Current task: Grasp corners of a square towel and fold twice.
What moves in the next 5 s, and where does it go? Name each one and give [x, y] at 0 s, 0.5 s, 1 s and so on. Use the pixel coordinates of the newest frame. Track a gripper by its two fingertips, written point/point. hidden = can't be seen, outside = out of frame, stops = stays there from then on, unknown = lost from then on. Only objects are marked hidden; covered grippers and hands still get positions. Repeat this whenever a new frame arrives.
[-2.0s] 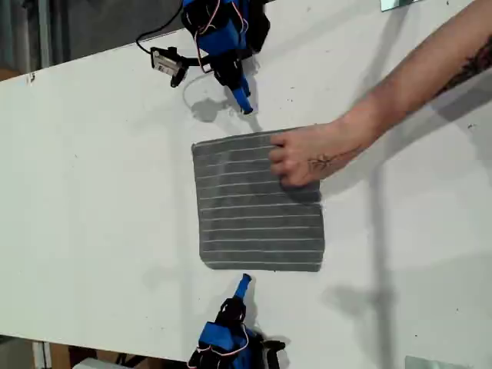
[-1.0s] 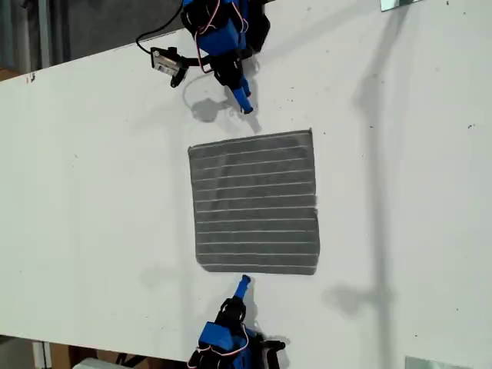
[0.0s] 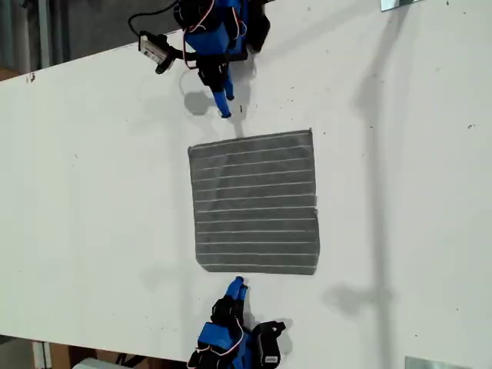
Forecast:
grey striped towel: [255, 204] [255, 204] [255, 204] [256, 205] [257, 205] [257, 205] [257, 205] [257, 205] [265, 203] [267, 201] [256, 203]
robot's left gripper: [245, 282]/[243, 277] [241, 278]/[240, 274] [246, 290]/[246, 283] [241, 288]/[240, 281] [253, 297]/[253, 289] [290, 266]/[295, 255] [304, 271]/[308, 259] [314, 270]/[317, 259] [324, 258]/[324, 258] [317, 241]/[317, 241] [263, 254]/[263, 254]
robot's right gripper: [231, 94]/[227, 109] [227, 115]/[225, 121] [278, 126]/[293, 151] [296, 130]/[308, 148] [302, 138]/[303, 139] [303, 136]/[303, 136] [303, 135]/[304, 136] [303, 135]/[304, 136] [309, 132]/[309, 132] [298, 139]/[298, 139] [239, 146]/[239, 146]

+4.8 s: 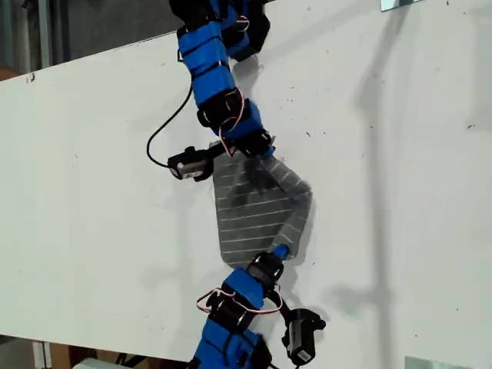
grey striped towel: [259, 203] [251, 203] [244, 204] [237, 204] [237, 204] [239, 209] [241, 215] [242, 217] [243, 220] [241, 207] [239, 196]
robot's left gripper: [286, 247]/[286, 247] [239, 263]/[239, 263] [223, 271]/[223, 271] [242, 271]/[242, 271] [253, 262]/[253, 262] [258, 264]/[258, 263] [259, 274]/[258, 261] [250, 291]/[246, 281] stops
robot's right gripper: [264, 147]/[264, 147] [212, 148]/[212, 149] [206, 146]/[206, 147] [222, 140]/[223, 141] [230, 132]/[230, 133] [232, 133]/[233, 133] [234, 124]/[246, 148] [225, 129]/[237, 156] [225, 139]/[237, 163] [225, 107]/[234, 134] [225, 92]/[232, 121]

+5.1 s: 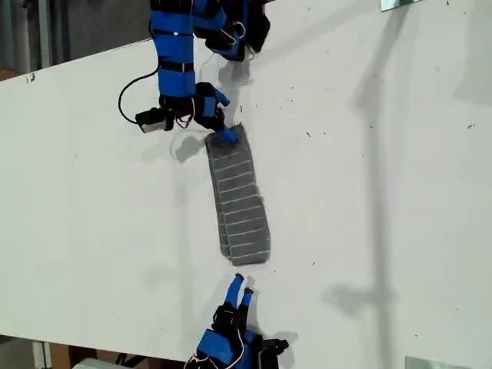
grey striped towel: [239, 196] [239, 196] [235, 179] [234, 144] [230, 146] [232, 165] [234, 171] [234, 174] [238, 180] stops
robot's right gripper: [225, 98]/[232, 127] [224, 121]/[233, 147] [225, 118]/[225, 119] [227, 84]/[227, 85] [217, 113]/[217, 113] [219, 154]/[219, 155] [225, 170]/[228, 176] [218, 168]/[226, 185] [209, 155]/[216, 172] [222, 125]/[222, 144] [235, 101]/[232, 112]

